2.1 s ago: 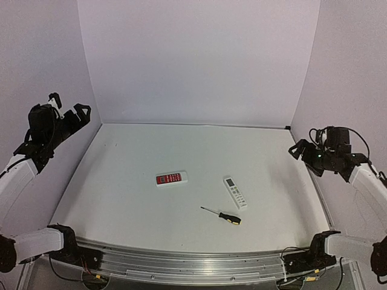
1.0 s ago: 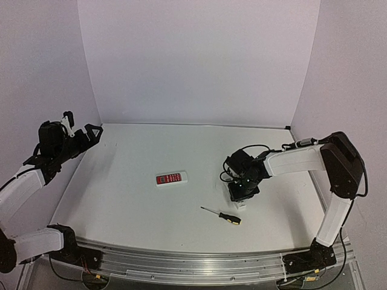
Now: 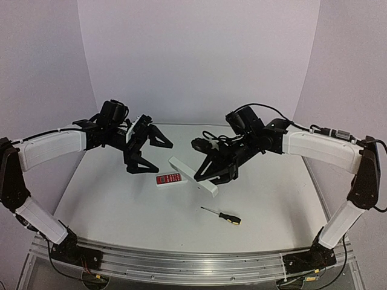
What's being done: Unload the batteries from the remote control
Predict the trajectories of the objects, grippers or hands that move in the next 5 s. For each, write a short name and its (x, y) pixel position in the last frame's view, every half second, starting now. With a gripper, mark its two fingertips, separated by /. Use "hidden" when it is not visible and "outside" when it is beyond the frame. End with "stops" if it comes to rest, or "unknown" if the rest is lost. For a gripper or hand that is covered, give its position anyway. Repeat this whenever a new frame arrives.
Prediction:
white remote control: (193, 177) (187, 175) (185, 172) (195, 168) (197, 156) (198, 153) (198, 155) (197, 155) (196, 155) (198, 162) (197, 171)
white battery cover: (206, 188) (201, 186) (201, 182) (209, 171) (211, 156) (212, 153) (213, 154) (214, 154) (218, 153) (224, 159) (241, 170)
blue battery: hidden hidden hidden hidden hidden hidden hidden hidden (208, 152) (210, 160) (209, 171)
blue battery: hidden hidden hidden hidden hidden hidden hidden hidden (209, 156) (210, 163) (209, 173)
robot's left gripper: (172, 144)/(158, 169) (178, 157)/(162, 175) (172, 161)/(169, 165) (180, 162)/(179, 163) (183, 158)/(183, 156) (183, 156)/(183, 155) (184, 158)/(184, 157) (182, 158)/(183, 156) (184, 158)/(184, 157) (182, 164)/(183, 162) (185, 172)/(186, 170)
robot's right gripper: (196, 180)/(198, 184) (189, 179)/(191, 185) (187, 171)/(190, 180) (220, 148)/(230, 157) (210, 157)/(223, 162) (207, 157)/(219, 162) (207, 153)/(216, 157) (208, 153)/(213, 156) (211, 153)/(218, 156) (220, 157)/(221, 157) (241, 166)/(241, 166)

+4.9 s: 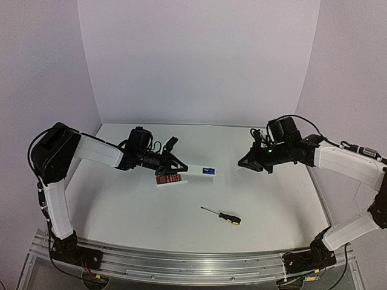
white remote control: (196, 170) (201, 176) (209, 180) stops
white battery cover: (241, 167) (243, 189) (246, 200) (244, 203) (244, 204) (244, 204) hidden hidden hidden hidden hidden
black and yellow screwdriver: (222, 216) (222, 216) (222, 216) (222, 216) (222, 216) (222, 216) (222, 216) (222, 213) (216, 198) (217, 193) (219, 190)
blue battery: (209, 170) (213, 176) (221, 180) (219, 179) (218, 178) (218, 178) (218, 178) (218, 178) (218, 178) hidden hidden
blue battery: (209, 172) (213, 178) (220, 182) (219, 181) (218, 180) (218, 180) (218, 180) (218, 180) hidden hidden hidden
robot's left gripper: (185, 170)/(186, 169) (191, 175)/(192, 173) (199, 179)/(200, 177) (196, 173)/(207, 167) (189, 169)/(204, 165) (182, 143)/(196, 140) (159, 160)/(176, 157) (156, 168)/(172, 162) (176, 174)/(181, 167) (192, 184)/(194, 181) (196, 183)/(196, 183)
robot's right gripper: (239, 164)/(239, 164) (245, 186)/(245, 186) (249, 196)/(250, 197) (251, 197)/(256, 203) (256, 192)/(268, 203) (228, 210)/(241, 203) (229, 225)/(236, 215) (231, 221)/(233, 218) (226, 205)/(228, 201) (225, 203)/(227, 199) (225, 205)/(230, 193)

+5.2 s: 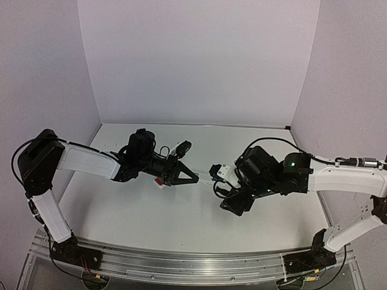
black and yellow screwdriver: (220, 189) (222, 170) (224, 162) (225, 159) (226, 158) (244, 164) (250, 165) (244, 164) (241, 167) stops
robot's left gripper: (197, 179)/(197, 179) (199, 165)/(199, 164) (201, 156)/(200, 156) (200, 155)/(200, 155) (204, 158)/(202, 152) (196, 148)/(210, 145) (195, 168)/(210, 165) (193, 171)/(206, 168) (192, 173)/(203, 172) (192, 175)/(201, 175) (188, 177)/(198, 177)
robot's right gripper: (222, 205)/(233, 185) (231, 176)/(245, 177) (231, 159)/(240, 166) (227, 153)/(231, 160) (228, 155)/(229, 157) (250, 161)/(252, 163) (249, 158)/(251, 160) (244, 163)/(246, 165) (242, 164)/(244, 165) stops

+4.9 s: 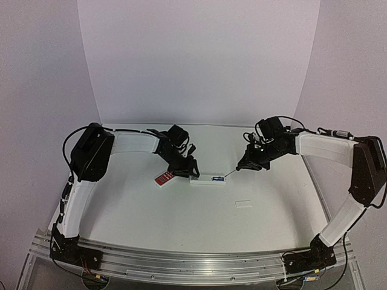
robot's right gripper: (239, 165)/(242, 166) (239, 165)/(242, 166) (238, 166)/(241, 167) (238, 167)/(240, 168) (237, 170)/(240, 170) stops

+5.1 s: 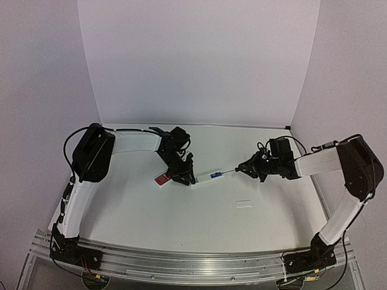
black and yellow screwdriver: (239, 169) (222, 170) (237, 164) (241, 164) (240, 164) (239, 163) (236, 163) (232, 167) (242, 167) (241, 168) (242, 162)
blue battery: (216, 174) (216, 172) (218, 172) (219, 172) (220, 172) (220, 172) (219, 177) (219, 194) (230, 202) (233, 204) (233, 204)
robot's right gripper: (238, 166)/(240, 169) (219, 167)/(220, 169) (237, 161)/(238, 163) (242, 162)/(244, 163) (239, 161)/(241, 162) (239, 163)/(241, 164) (227, 161)/(229, 162) (232, 165)/(235, 166) (242, 165)/(244, 167) (241, 166)/(243, 168) (242, 158)/(244, 159)

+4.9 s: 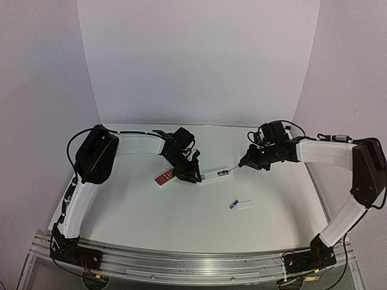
red and white remote control: (167, 176) (168, 176) (167, 177) (163, 183) stops
black and yellow screwdriver: (242, 164) (241, 157) (242, 158) (242, 162) (237, 171) (233, 173) (230, 175) (233, 172) (232, 165) (229, 168) (229, 170)
blue battery: (223, 174) (224, 173) (224, 178) (223, 179) (216, 183) (212, 182) (207, 180) stops
robot's left gripper: (195, 183)/(200, 182) (196, 182)/(201, 182) (188, 166)/(201, 166) (194, 180)/(209, 175) (203, 174)/(218, 168) (211, 176)/(222, 169) (214, 176)/(224, 170) (190, 156)/(205, 153) (192, 170)/(203, 167) (194, 174)/(202, 172) (195, 178)/(200, 177)
robot's right gripper: (242, 161)/(244, 162) (240, 154)/(242, 155) (243, 155)/(245, 156) (241, 163)/(243, 164) (236, 169)/(239, 170) (229, 174)/(231, 175) (228, 173)/(230, 174) (233, 170)/(235, 171) (231, 163)/(233, 164) (229, 166)/(231, 167) (228, 168)/(230, 169)

